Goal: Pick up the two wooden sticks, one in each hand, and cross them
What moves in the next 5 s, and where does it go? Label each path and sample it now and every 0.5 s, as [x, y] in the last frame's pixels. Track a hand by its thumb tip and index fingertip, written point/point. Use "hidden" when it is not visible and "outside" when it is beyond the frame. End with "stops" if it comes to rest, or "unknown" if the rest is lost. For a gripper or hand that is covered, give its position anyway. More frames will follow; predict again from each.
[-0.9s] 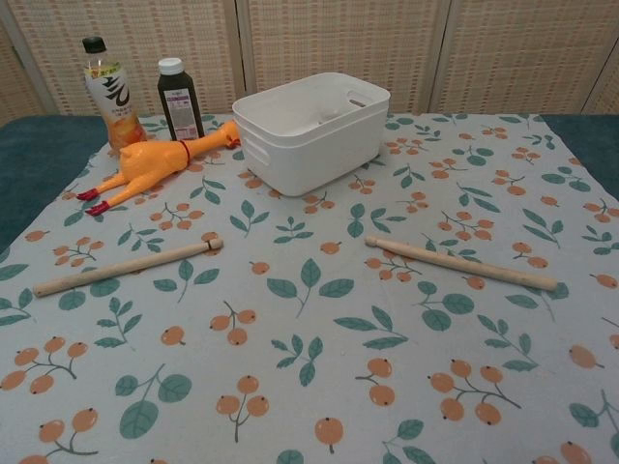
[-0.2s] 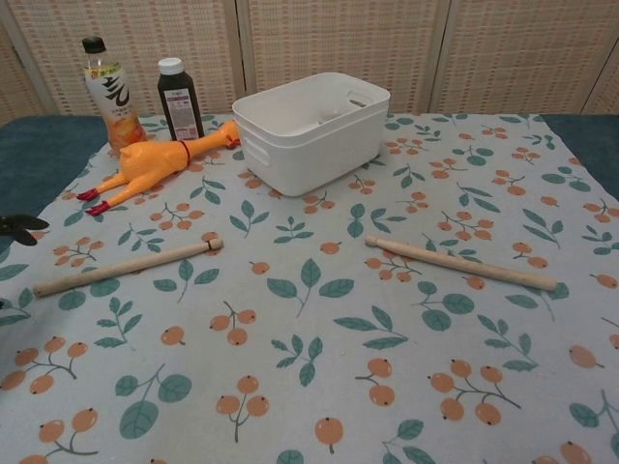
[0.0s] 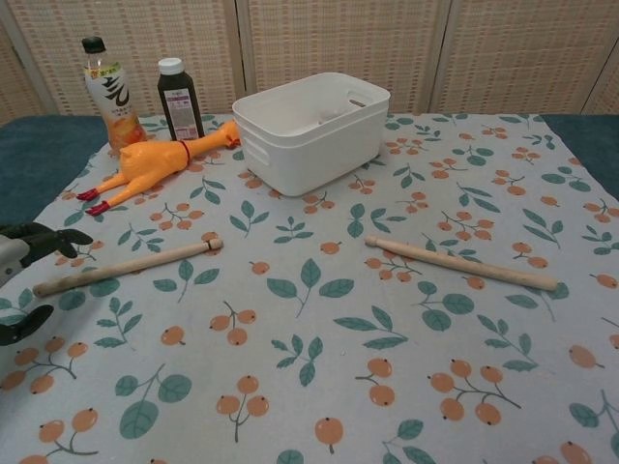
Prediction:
wooden drumstick with black ring: [129, 267] [129, 267] [128, 266] [128, 267] [98, 230] [60, 209] [34, 213] [33, 214] [30, 214] [29, 208] [89, 188]
plain wooden drumstick: [461, 264] [461, 264] [461, 264] [461, 264] [461, 264] [461, 264] [461, 264] [464, 272] [467, 266] [461, 231] [387, 198]
left robot hand: [51, 308]/[92, 241] [73, 288]/[100, 246] [73, 292]/[90, 271] [72, 286]/[84, 269] [38, 253]/[51, 234] [0, 239]/[5, 217] [0, 244]/[0, 223] [0, 245]/[0, 224] [0, 245]/[0, 224] [0, 238]/[0, 217] [36, 223]/[46, 203]
right robot hand: outside outside outside outside outside [529, 278]/[500, 237] [501, 283]/[486, 260] [500, 288]/[491, 271] [502, 282]/[496, 267] [496, 252]/[489, 233] [438, 237]/[429, 215]

